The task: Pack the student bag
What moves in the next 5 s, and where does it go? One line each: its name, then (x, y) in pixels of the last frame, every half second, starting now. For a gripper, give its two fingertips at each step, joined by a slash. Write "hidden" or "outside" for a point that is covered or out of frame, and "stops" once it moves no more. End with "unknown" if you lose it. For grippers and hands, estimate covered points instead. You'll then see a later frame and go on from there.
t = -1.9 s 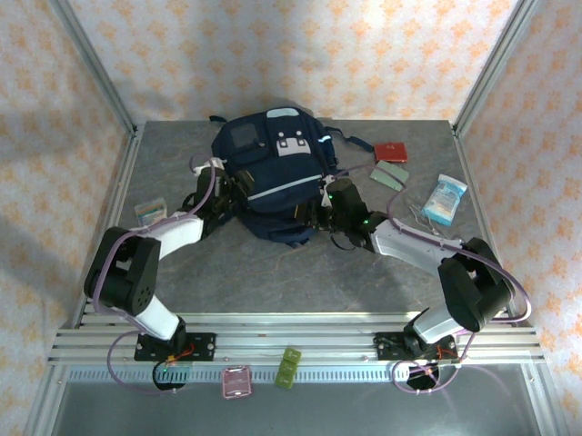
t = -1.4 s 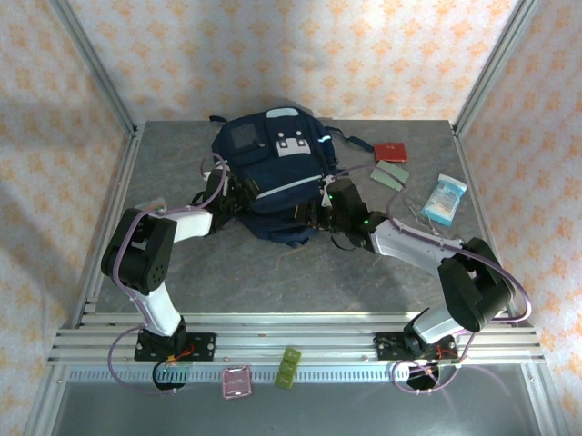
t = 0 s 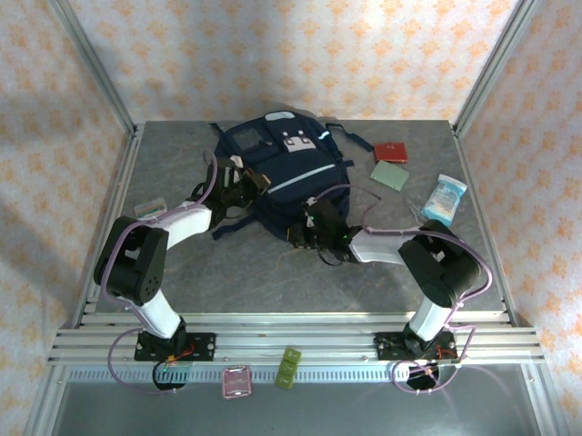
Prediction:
navy blue backpack: (284, 173) (284, 174) (284, 174) (282, 174) (282, 175) (283, 175) (283, 175) (284, 176) (282, 180) (281, 183) (279, 186)
left gripper: (266, 176)/(270, 183) (266, 172)/(271, 179) (266, 169)/(271, 176) (266, 170)/(270, 177) (267, 168)/(272, 174) (267, 166)/(273, 173) (267, 166)/(273, 173) (265, 171)/(270, 177) (266, 183)/(271, 191) (266, 196)/(273, 206) (267, 209)/(274, 220)
right gripper: (287, 241)/(289, 228) (288, 224)/(291, 211) (289, 208)/(293, 196) (299, 195)/(304, 184) (316, 206)/(321, 195) (312, 215)/(314, 203) (303, 214)/(304, 203) (318, 211)/(320, 198) (306, 219)/(307, 207) (293, 226)/(295, 215) (280, 234)/(282, 223)

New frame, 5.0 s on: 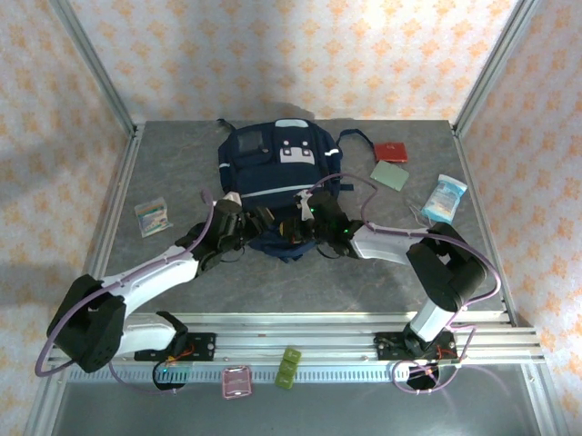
navy blue backpack: (279, 186) (279, 186) (280, 184) (278, 181) (278, 179) (277, 178) (276, 176) (273, 177) (271, 177) (265, 177) (265, 177)
left gripper: (267, 209)/(274, 220) (261, 213)/(267, 223) (248, 206)/(254, 215) (243, 196)/(250, 206) (258, 195)/(265, 206) (270, 204)/(276, 216) (263, 207)/(268, 218) (256, 206)/(261, 216) (251, 199)/(257, 209) (236, 192)/(242, 202) (236, 190)/(242, 200)
right gripper: (280, 234)/(282, 223) (278, 237)/(280, 225) (291, 232)/(291, 220) (297, 229)/(297, 217) (282, 231)/(282, 220) (280, 230)/(280, 219) (291, 221)/(291, 210) (320, 197)/(321, 188) (305, 198)/(307, 188) (293, 223)/(291, 212) (285, 216)/(282, 205)

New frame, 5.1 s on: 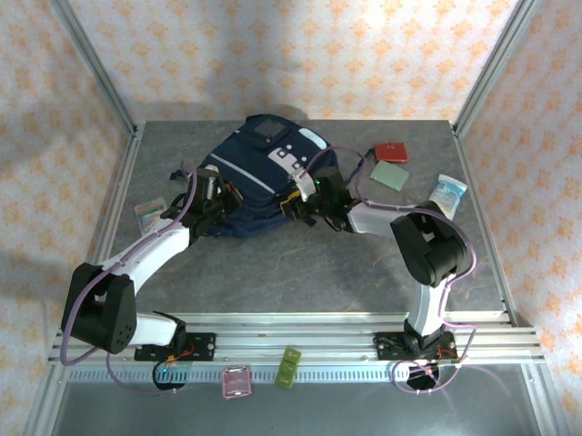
navy blue backpack: (265, 177) (265, 177) (265, 177) (271, 178) (279, 179) (282, 180) (280, 179) stops
left gripper: (236, 190)/(242, 200) (236, 190)/(242, 200) (238, 190)/(244, 200) (241, 189)/(246, 200) (240, 187)/(246, 199) (243, 187)/(250, 200) (255, 194)/(261, 207) (272, 203)/(275, 216) (274, 207)/(277, 219) (278, 197)/(283, 211) (284, 189)/(289, 200)
right gripper: (284, 214)/(280, 203) (286, 216)/(282, 204) (297, 206)/(294, 194) (310, 204)/(308, 193) (310, 211)/(308, 199) (294, 201)/(296, 189) (286, 191)/(291, 179) (286, 180)/(292, 171) stops

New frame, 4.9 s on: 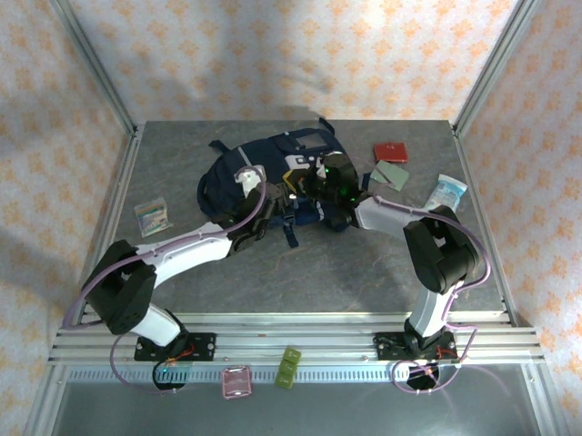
navy blue backpack: (276, 178) (276, 180) (283, 183) (286, 187) (288, 188) (290, 189) (290, 188) (291, 189) (282, 186) (272, 180) (272, 180)
left gripper: (285, 188)/(289, 200) (283, 191)/(287, 202) (273, 190)/(275, 201) (254, 190)/(256, 202) (256, 193)/(256, 206) (255, 194)/(255, 208) (255, 194)/(255, 207) (252, 194)/(252, 207) (246, 200)/(247, 213) (275, 212)/(275, 223) (276, 212)/(276, 223)
right gripper: (283, 177)/(290, 170) (281, 178)/(288, 170) (282, 179)/(289, 171) (281, 184)/(288, 176) (282, 188)/(289, 179) (283, 190)/(290, 181) (283, 190)/(290, 181) (282, 191)/(289, 182) (282, 187)/(288, 177) (301, 173)/(307, 162) (276, 194)/(283, 183)

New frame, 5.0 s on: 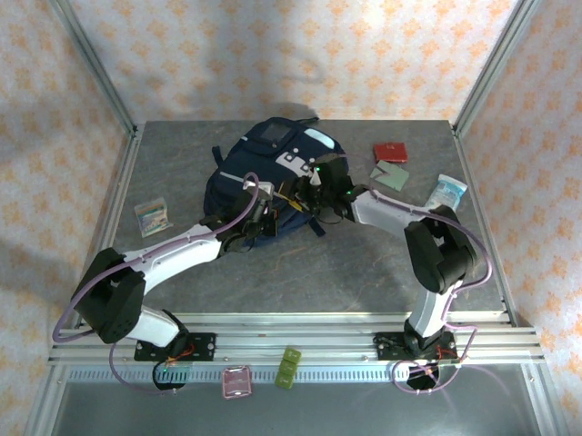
left gripper: (276, 212)/(276, 223) (263, 212)/(264, 223) (264, 211)/(266, 223) (285, 216)/(284, 228) (286, 213)/(286, 225) (282, 214)/(282, 226) (262, 215)/(262, 228) (281, 221)/(280, 234) (290, 225)/(289, 238) (273, 221)/(272, 233) (255, 208)/(257, 221)
right gripper: (276, 194)/(283, 183) (277, 199)/(284, 188) (286, 192)/(292, 181) (302, 171)/(307, 161) (303, 193)/(309, 183) (295, 201)/(301, 190) (296, 201)/(303, 190) (302, 181)/(308, 171) (302, 181)/(308, 171) (296, 198)/(301, 187) (307, 190)/(313, 179)

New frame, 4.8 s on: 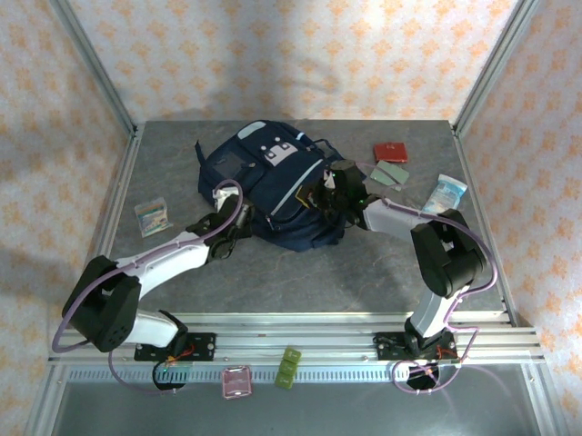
pale green wallet: (389, 175) (389, 175) (389, 175) (389, 175) (386, 181) (368, 194) (370, 195) (366, 195) (368, 193) (371, 191) (372, 188)
left gripper: (252, 213)/(252, 225) (260, 202)/(264, 215) (270, 196)/(276, 210) (281, 209)/(286, 222) (280, 211)/(285, 224) (284, 213)/(288, 226) (287, 206)/(291, 219) (295, 197)/(298, 210) (308, 191)/(308, 204) (321, 187)/(319, 199) (330, 181)/(326, 192)
right gripper: (296, 196)/(301, 185) (324, 182)/(330, 170) (354, 166)/(361, 153) (381, 152)/(389, 141) (377, 166)/(385, 155) (366, 178)/(374, 166) (369, 192)/(378, 180) (369, 199)/(378, 186) (371, 198)/(378, 187) (374, 196)/(380, 186) (376, 194)/(381, 184)

